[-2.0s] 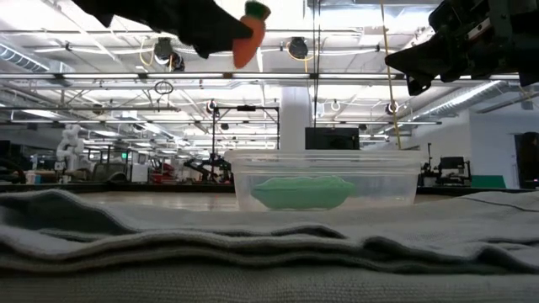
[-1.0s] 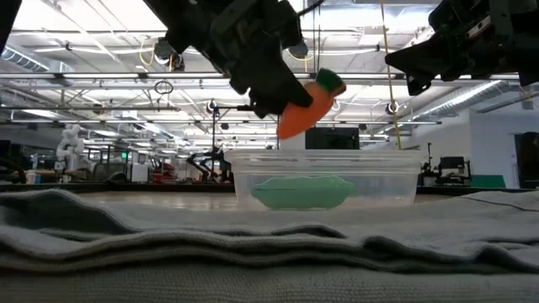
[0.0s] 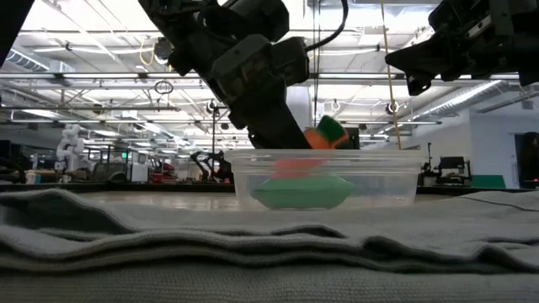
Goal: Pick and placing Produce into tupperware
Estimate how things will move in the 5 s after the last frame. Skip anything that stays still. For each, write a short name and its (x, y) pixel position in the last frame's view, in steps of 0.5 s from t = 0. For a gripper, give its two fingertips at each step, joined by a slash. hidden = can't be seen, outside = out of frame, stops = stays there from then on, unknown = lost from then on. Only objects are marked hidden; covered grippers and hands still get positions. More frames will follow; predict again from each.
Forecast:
orange toy carrot: (309, 151) (302, 156) (294, 162) (293, 163) (292, 164) (291, 166) (293, 172) (298, 178) (304, 183) stops
clear plastic container: (324, 179) (324, 179) (322, 179) (322, 179) (322, 179) (321, 180) (316, 180) (309, 180) (303, 180) stops
robot's left gripper: (313, 162)/(312, 153) (306, 168)/(304, 161) (298, 174)/(296, 168) (297, 175)/(295, 170) (298, 174)/(290, 172) (298, 174)/(292, 172) (297, 186)/(291, 186) (299, 185)/(291, 185) (302, 137)/(291, 132) (274, 70)/(273, 70) (264, 55)/(264, 55)

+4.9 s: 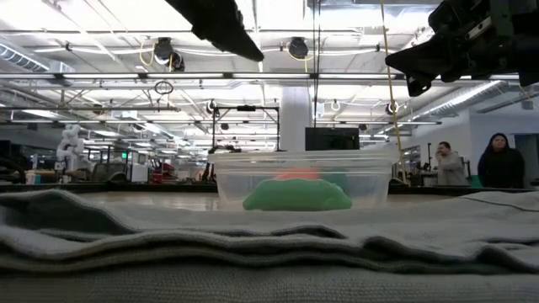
green toy pea pod: (297, 195) (297, 195) (297, 195) (302, 196) (311, 196) (319, 197) stops
clear plastic container: (303, 180) (303, 180) (303, 180) (308, 180) (316, 179) (324, 178) stops
robot's left gripper: (262, 58)/(262, 58) (266, 75)/(266, 75) (274, 140)/(274, 140) (274, 162)/(274, 162) (268, 180)/(268, 180) (267, 180)/(267, 180) (263, 182)/(263, 182) (263, 122)/(262, 122) (240, 28)/(240, 28) outside outside

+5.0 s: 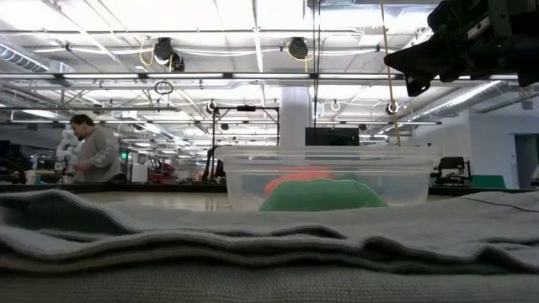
robot's left gripper: outside outside outside (147, 22)/(147, 22) (153, 37)/(153, 37) (151, 63)/(151, 63) (151, 70)/(150, 70) stops
robot's right gripper: (384, 60)/(384, 60) (384, 60)/(384, 60) (384, 60)/(384, 60) (384, 60)/(384, 60) (384, 60)/(384, 60) (384, 60)/(384, 60) (381, 61)/(381, 61) (357, 76)/(357, 76) (323, 67)/(323, 67) (310, 77)/(310, 77) (323, 104)/(323, 104)

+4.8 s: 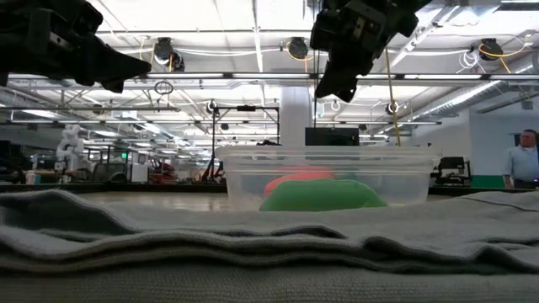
robot's right gripper: (317, 94)/(317, 94) (320, 110)/(320, 110) (317, 124)/(317, 126) (319, 119)/(316, 127) (322, 114)/(312, 128) (315, 134)/(305, 143) (323, 156)/(308, 162) (328, 175)/(312, 178) (324, 176)/(308, 181) (328, 185)/(311, 189) (328, 186)/(311, 189)

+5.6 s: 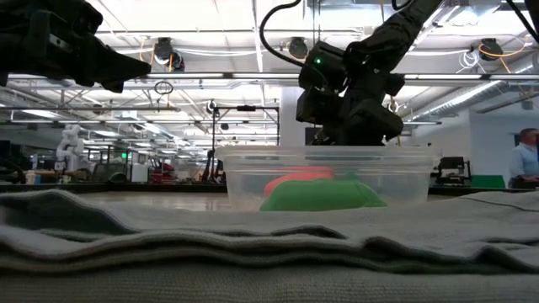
red toy strawberry: hidden hidden hidden hidden hidden (321, 101) (349, 93) (356, 135) (369, 162) (368, 160) (366, 157)
robot's right gripper: (329, 186)/(311, 192) (326, 196)/(310, 199) (327, 200)/(314, 202) (323, 194)/(316, 196) (312, 168)/(305, 171) (322, 105)/(313, 113) (356, 97)/(339, 108) (361, 140)/(345, 149) (371, 167)/(355, 174) stops

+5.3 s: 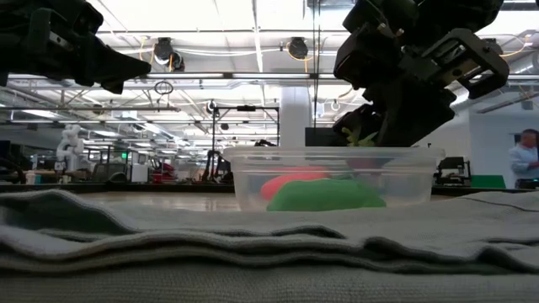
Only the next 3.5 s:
red toy strawberry: (365, 155) (368, 155) (377, 170) (392, 194) stops
robot's left gripper: (151, 69)/(150, 69) (150, 70)/(150, 70) (151, 70)/(150, 69) (151, 70)/(150, 70) (153, 62)/(153, 62) (148, 48)/(148, 48) (141, 47)/(140, 47) (140, 55)/(140, 55)
robot's right gripper: (368, 165)/(351, 173) (371, 167)/(352, 173) (374, 166)/(351, 173) (358, 139)/(336, 149) (334, 43)/(333, 44) outside (410, 2)/(410, 2) (420, 50)/(420, 50)

